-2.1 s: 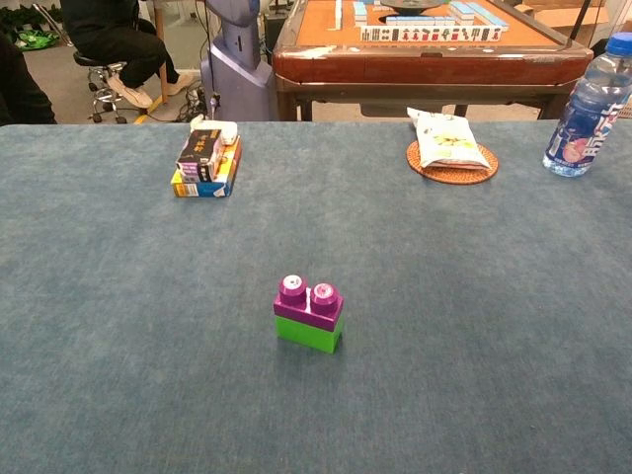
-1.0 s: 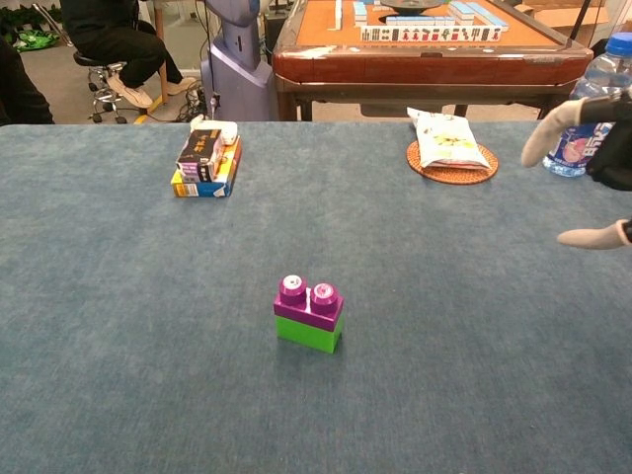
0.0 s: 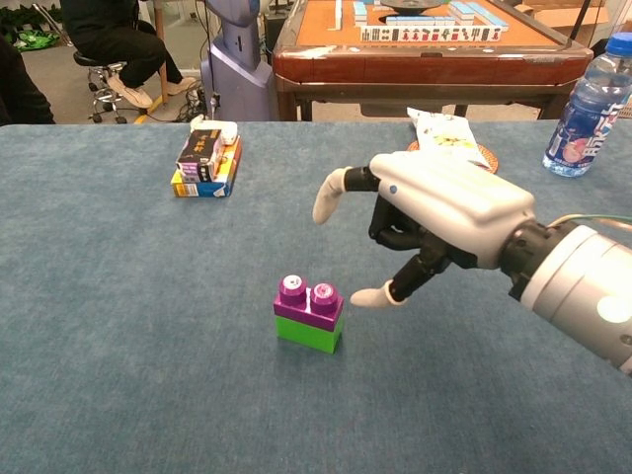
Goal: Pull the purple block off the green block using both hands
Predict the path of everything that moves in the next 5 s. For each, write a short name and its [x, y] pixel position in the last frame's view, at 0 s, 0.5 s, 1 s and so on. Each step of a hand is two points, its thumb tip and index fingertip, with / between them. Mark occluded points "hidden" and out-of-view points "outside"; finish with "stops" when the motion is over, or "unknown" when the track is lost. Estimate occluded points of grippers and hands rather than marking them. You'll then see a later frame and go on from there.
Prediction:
purple block: [308, 304] [308, 304] [309, 303] [315, 302] [321, 306] stops
green block: [310, 323] [310, 323] [311, 322] [316, 323] [323, 326] stops
right robot hand: [353, 299]/[318, 221] [324, 317]/[281, 231] [315, 326]/[268, 233] [337, 321]/[293, 230] [358, 319]/[315, 229] [362, 311]/[320, 227] [373, 294]/[337, 228] [364, 311]/[331, 252] [356, 327]/[331, 280] [351, 329]/[329, 283] [341, 320]/[328, 285]

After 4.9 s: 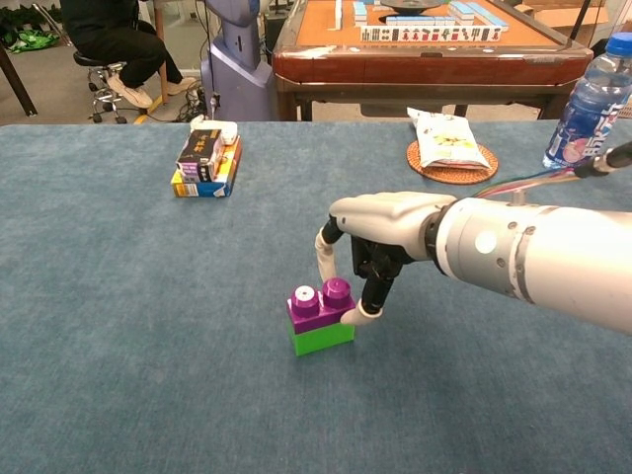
purple block: [321, 306] [316, 305] [318, 259] [344, 140] [333, 74] [298, 78] [267, 89] [258, 88] [255, 88] [268, 82] [316, 105]
green block: [323, 326] [319, 326] [320, 282] [338, 169] [324, 109] [290, 113] [258, 123] [248, 122] [244, 123] [240, 137] [239, 182]
left robot hand: outside outside outside [45, 218]/[71, 130] [150, 153]/[166, 94] [208, 135]/[217, 89] [239, 133]/[233, 93] [241, 135]/[223, 100] [242, 137]/[216, 105] [239, 152]/[213, 122] [237, 196]/[215, 164]
right robot hand: [343, 320]/[329, 285] [337, 318]/[326, 284] [340, 274]/[331, 238] [367, 163]/[359, 125] [356, 100]/[352, 57] [319, 104]/[316, 63] [287, 115]/[284, 75] [278, 116]/[276, 75] [276, 116]/[274, 75] [289, 111]/[285, 68] [333, 132]/[331, 92]

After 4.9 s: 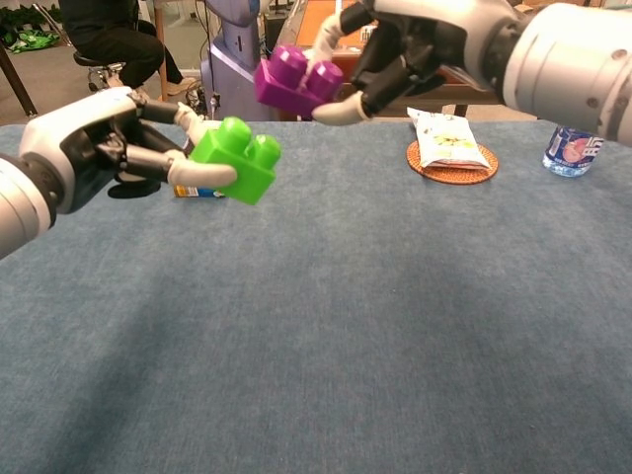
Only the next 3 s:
purple block: [297, 84] [369, 163] [403, 216] [403, 225] stops
green block: [235, 162] [249, 237] [237, 284] [220, 288] stops
left robot hand: [234, 176]/[210, 147] [246, 252]/[229, 212] [251, 283]/[258, 223] [189, 269]/[207, 181] [6, 239]/[26, 130] outside outside
right robot hand: [314, 114]/[312, 71] [384, 181]/[382, 148] [404, 232]/[383, 165] [461, 228]/[427, 135] [586, 218]/[543, 108] outside outside

